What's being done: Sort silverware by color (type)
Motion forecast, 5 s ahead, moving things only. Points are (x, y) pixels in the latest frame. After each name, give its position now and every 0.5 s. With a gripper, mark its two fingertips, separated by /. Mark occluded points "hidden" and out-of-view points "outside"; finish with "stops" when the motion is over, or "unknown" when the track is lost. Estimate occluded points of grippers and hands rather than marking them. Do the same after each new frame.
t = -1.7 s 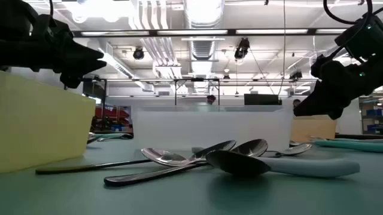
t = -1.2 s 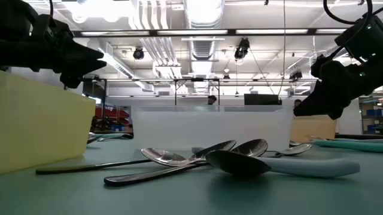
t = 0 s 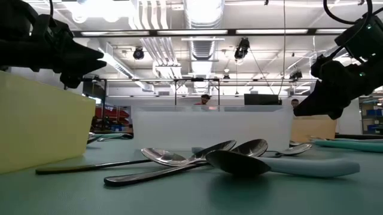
teal-handled fork: (330, 142) (330, 142) (330, 142) (330, 142) (330, 142) (330, 142) (330, 142) (330, 142) (314, 120) (284, 99) (230, 100)
robot's right gripper: (294, 115)/(294, 116) (294, 115)/(295, 116) (294, 115)/(294, 116) (294, 114)/(294, 116) (308, 110)/(309, 111) (323, 122)/(327, 123) (329, 137)/(339, 138) (336, 148)/(344, 147) (328, 138)/(329, 138) (263, 89)/(264, 90) (204, 94)/(205, 95)

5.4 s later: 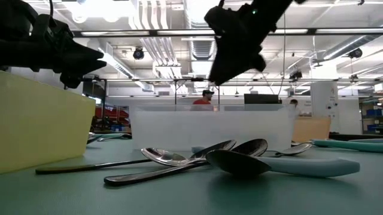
translucent white bin: (212, 127) (212, 127) (210, 127) (206, 128) (202, 128) stops
teal-handled fork: (344, 145) (344, 145) (331, 132) (300, 98) (269, 64) hidden hidden hidden hidden hidden hidden
robot's left gripper: (105, 64)/(103, 57) (105, 64)/(103, 57) (105, 64)/(103, 57) (105, 64)/(103, 57) (105, 64)/(103, 57) (105, 64)/(103, 57) (105, 64)/(103, 57) (106, 62)/(103, 54) (108, 53)/(106, 45) (110, 98)/(113, 93) (69, 129)/(73, 125)
robot's right gripper: (213, 82)/(217, 85) (311, 102)/(316, 101) (344, 147)/(350, 143) (341, 151)/(342, 150) (281, 74)/(283, 75) (223, 83)/(224, 83) (218, 98)/(224, 97) (217, 95)/(223, 94) (218, 95)/(223, 95) (224, 104)/(229, 102) (230, 109)/(236, 107)

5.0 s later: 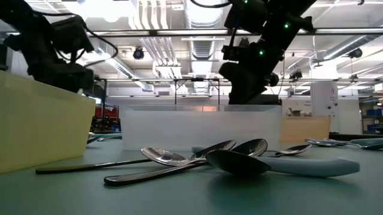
metal spoon: (89, 141) (89, 141) (88, 141) (88, 140) (100, 89) hidden hidden hidden hidden hidden hidden
blue-handled spoon: (254, 164) (254, 164) (253, 163) (252, 163) (251, 163) (251, 163) (251, 163) (251, 163) (251, 163) (250, 148) (247, 113)
robot's left gripper: (69, 129)/(73, 125) (47, 138)/(48, 135) (48, 148)/(48, 150) (59, 145)/(59, 145) (103, 89)/(103, 89) outside outside outside outside outside outside
robot's right gripper: (230, 109)/(236, 107) (231, 110)/(236, 108) (231, 110)/(236, 107) (231, 110)/(236, 107) (231, 110)/(236, 107) (231, 110)/(236, 107) (237, 112)/(241, 114) (262, 84)/(264, 93) (279, 129)/(276, 134) (293, 177)/(288, 172) (292, 160)/(291, 159)

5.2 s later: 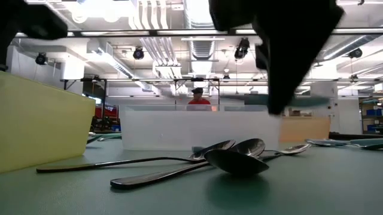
blue-handled spoon: (245, 99) (244, 47) (284, 89) hidden hidden hidden hidden hidden hidden hidden hidden
metal spoon: (142, 161) (142, 161) (142, 161) (142, 161) (142, 161) (142, 161) (142, 161) (141, 161) (142, 100) (144, 24) (3, 8)
metal spoon: (191, 167) (191, 167) (191, 167) (191, 167) (191, 167) (191, 167) (191, 167) (191, 167) (240, 171) (300, 177) (300, 177)
metal spoon: (242, 161) (242, 161) (242, 161) (242, 161) (242, 161) (242, 161) (242, 161) (242, 161) (285, 166) (338, 173) (338, 173)
robot's left gripper: outside (23, 48)/outside (38, 55)/(14, 47) (45, 61)/(27, 56) (65, 49)/(49, 40) (118, 82)/(107, 77) (150, 113)/(140, 114) (156, 155)/(151, 163) (150, 165)/(150, 165) (130, 23)/(129, 23) outside
robot's right gripper: (274, 110)/(273, 112) (258, 58)/(259, 58) (283, 91)/(284, 91) (280, 102)/(287, 100) (270, 82)/(274, 84) (298, 61)/(301, 66) (299, 60)/(302, 65) (301, 58)/(305, 64) (321, 42)/(322, 52) (346, 45)/(344, 56) outside

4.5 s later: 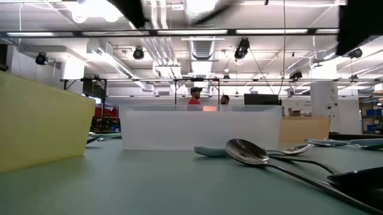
metal spoon: (144, 24) (3, 8) hidden hidden hidden hidden hidden hidden hidden hidden hidden
teal-handled fork: hidden hidden hidden hidden hidden hidden (269, 35) hidden hidden hidden (168, 144)
robot's left gripper: (130, 23)/(129, 23) outside outside outside outside outside (1, 44)/outside (29, 48)/(21, 52) (67, 57)/(66, 63) (79, 101)/(84, 103) (102, 108)/(109, 107)
robot's right gripper: (346, 45)/(344, 56) outside outside outside outside outside (257, 36)/(258, 36) (214, 56)/(218, 56) (235, 71)/(237, 72) (233, 76)/(236, 76) (231, 84)/(235, 84)

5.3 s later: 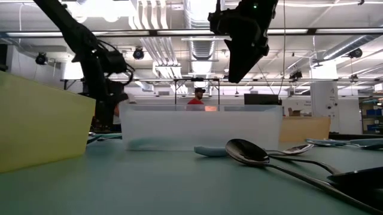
teal-handled fork: (107, 136) (107, 136) (107, 136) (123, 109) (162, 65) (193, 92) (224, 144) stops
metal spoon: (115, 138) (115, 138) (115, 138) (115, 138) (115, 138) (115, 138) (115, 138) (115, 138) (115, 138) (116, 117) (117, 96)
robot's left gripper: (104, 123)/(111, 123) (105, 134)/(111, 134) (108, 136)/(109, 136) (121, 113)/(123, 113) (173, 52)/(175, 50) (185, 74)/(189, 70) (149, 77)/(153, 77) (116, 114)/(122, 116) (106, 138)/(112, 141) (108, 145)/(109, 145) (115, 118)/(115, 119)
robot's right gripper: (232, 82)/(236, 83) (239, 80)/(242, 81) (249, 73)/(251, 74) (256, 68)/(256, 70) (256, 67)/(258, 69) (261, 63)/(262, 66) (266, 61)/(266, 65) stops

